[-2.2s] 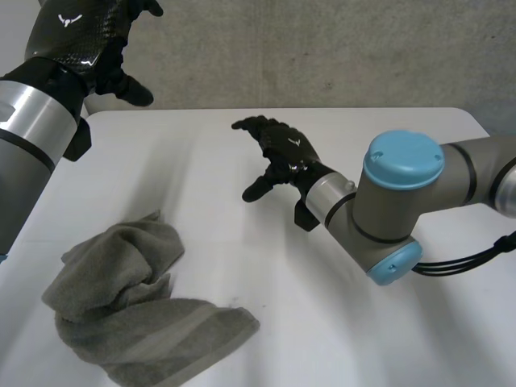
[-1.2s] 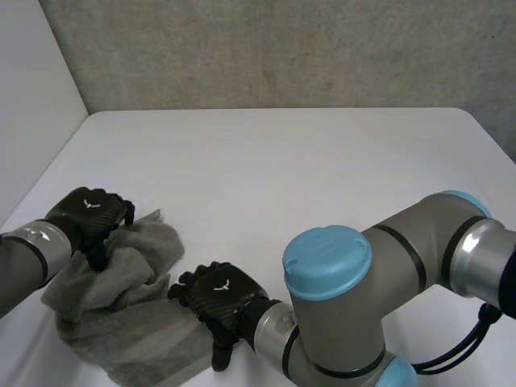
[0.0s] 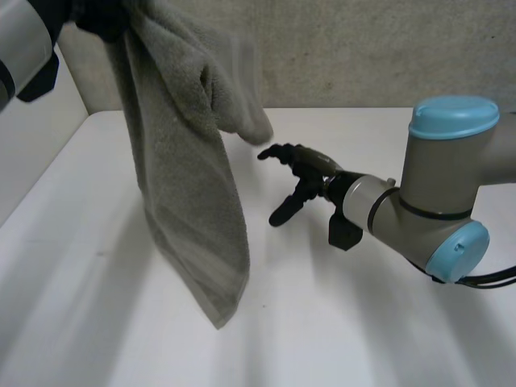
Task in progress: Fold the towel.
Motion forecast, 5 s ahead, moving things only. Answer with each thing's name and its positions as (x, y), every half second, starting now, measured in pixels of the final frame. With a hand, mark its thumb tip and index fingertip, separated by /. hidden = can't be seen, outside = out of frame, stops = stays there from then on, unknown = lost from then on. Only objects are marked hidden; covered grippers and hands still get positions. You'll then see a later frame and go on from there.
gray towel: (192, 145) (155, 152) (192, 153) (248, 164) (260, 198) (272, 232) (256, 173) (240, 118) (253, 180) (264, 230) (262, 231)
left robot hand: (115, 35)/(129, 12) outside outside (183, 122)/(201, 86) (186, 161)/(209, 107) (189, 201)/(217, 127) (180, 142)/(200, 95) (178, 93)/(189, 69) (189, 182)/(210, 133) (185, 232)/(213, 173) (167, 203)/(195, 163)
right robot hand: (273, 222)/(260, 157) (216, 245)/(225, 193) (229, 209)/(237, 165) (328, 129)/(333, 92) (337, 157)/(324, 108) (346, 185)/(314, 123) (349, 119)/(327, 73) (353, 69)/(336, 32) (368, 169)/(340, 116) (371, 235)/(338, 176) (354, 237)/(320, 182)

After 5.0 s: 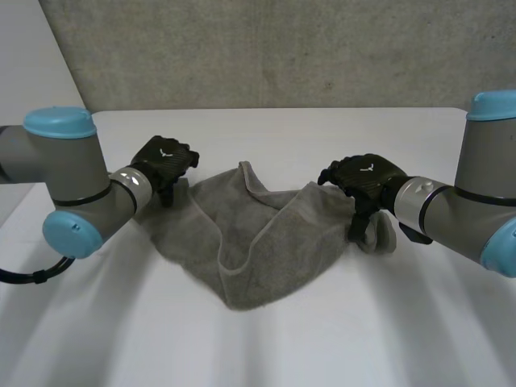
gray towel: (262, 231) (261, 231) (262, 231) (265, 228) (262, 222) (251, 222) (246, 215) (241, 215) (242, 227) (254, 231) (267, 231)
left robot hand: (167, 203)/(195, 163) (163, 196)/(183, 167) (163, 197)/(181, 173) (163, 189)/(184, 164) (148, 166)/(163, 140) (117, 166)/(138, 127) (100, 162)/(121, 123) (100, 172)/(119, 134) (113, 201)/(132, 163) (114, 217)/(134, 178) (113, 216)/(133, 178)
right robot hand: (354, 237)/(320, 182) (352, 227)/(321, 170) (351, 227)/(320, 170) (349, 237)/(318, 181) (335, 237)/(304, 183) (300, 237)/(264, 186) (297, 204)/(272, 172) (315, 212)/(298, 190) (334, 233)/(309, 200) (342, 194)/(310, 155) (379, 206)/(348, 173)

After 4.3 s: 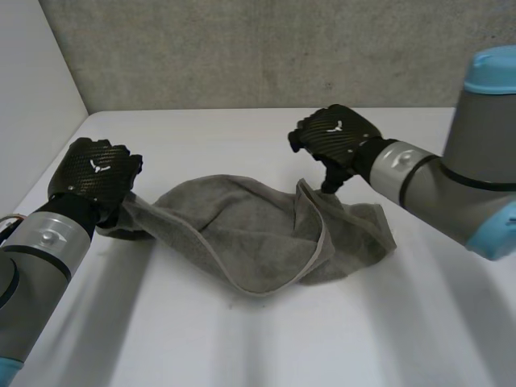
gray towel: (248, 231) (262, 231) (275, 230) (289, 230) (268, 155) (261, 123) (256, 196) (256, 198) stops
left robot hand: (114, 217)/(135, 177) (113, 216)/(133, 178) (113, 215)/(132, 178) (113, 214)/(131, 179) (130, 119)/(141, 92) (114, 142)/(123, 116) (120, 234)/(134, 197) (129, 252)/(148, 208) (138, 269)/(163, 219) (141, 263)/(162, 221) (143, 252)/(158, 223)
right robot hand: (327, 189)/(294, 148) (364, 201)/(332, 166) (402, 213)/(371, 184) (439, 225)/(409, 202) (406, 110)/(390, 83) (393, 161)/(372, 130) (373, 236)/(353, 209) (371, 240)/(350, 215) (368, 245)/(347, 221) stops

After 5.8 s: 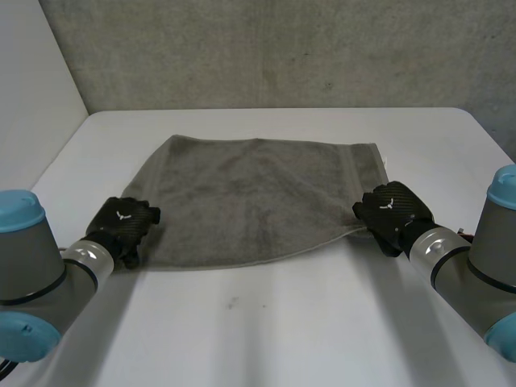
gray towel: (253, 202) (254, 202) (257, 206) (272, 221) (288, 229) (283, 215) (279, 212) (275, 211) (274, 215) stops
left robot hand: (132, 264)/(156, 220) (139, 260)/(157, 225) (138, 259)/(155, 230) (134, 268)/(154, 241) (150, 250)/(167, 225) (169, 195)/(186, 164) (165, 177)/(193, 128) (158, 160)/(188, 110) (162, 167)/(197, 120) (161, 201)/(200, 150) (146, 198)/(177, 146)
right robot hand: (378, 239)/(358, 214) (376, 242)/(356, 217) (379, 249)/(358, 225) (407, 262)/(383, 238) (423, 241)/(401, 216) (387, 184)/(372, 155) (391, 183)/(371, 137) (396, 191)/(371, 135) (395, 198)/(369, 142) (394, 202)/(368, 146) (391, 213)/(363, 158)

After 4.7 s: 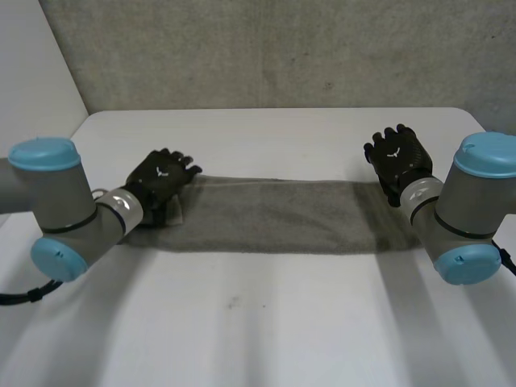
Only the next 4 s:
gray towel: (274, 215) (274, 215) (274, 215) (277, 215) (310, 217) (322, 223) (284, 224) stops
left robot hand: (159, 223)/(199, 169) (141, 190)/(169, 139) (138, 191)/(166, 138) (136, 197)/(167, 140) (140, 199)/(173, 141) (143, 202)/(177, 141) (162, 199)/(196, 131) (205, 208)/(234, 137) (217, 231)/(239, 165)
right robot hand: (394, 203)/(368, 148) (391, 218)/(363, 164) (401, 230)/(375, 176) (424, 239)/(406, 201) (464, 204)/(448, 175) (384, 203)/(365, 178) (257, 250)/(233, 216) (343, 240)/(318, 194) (368, 248)/(355, 224)

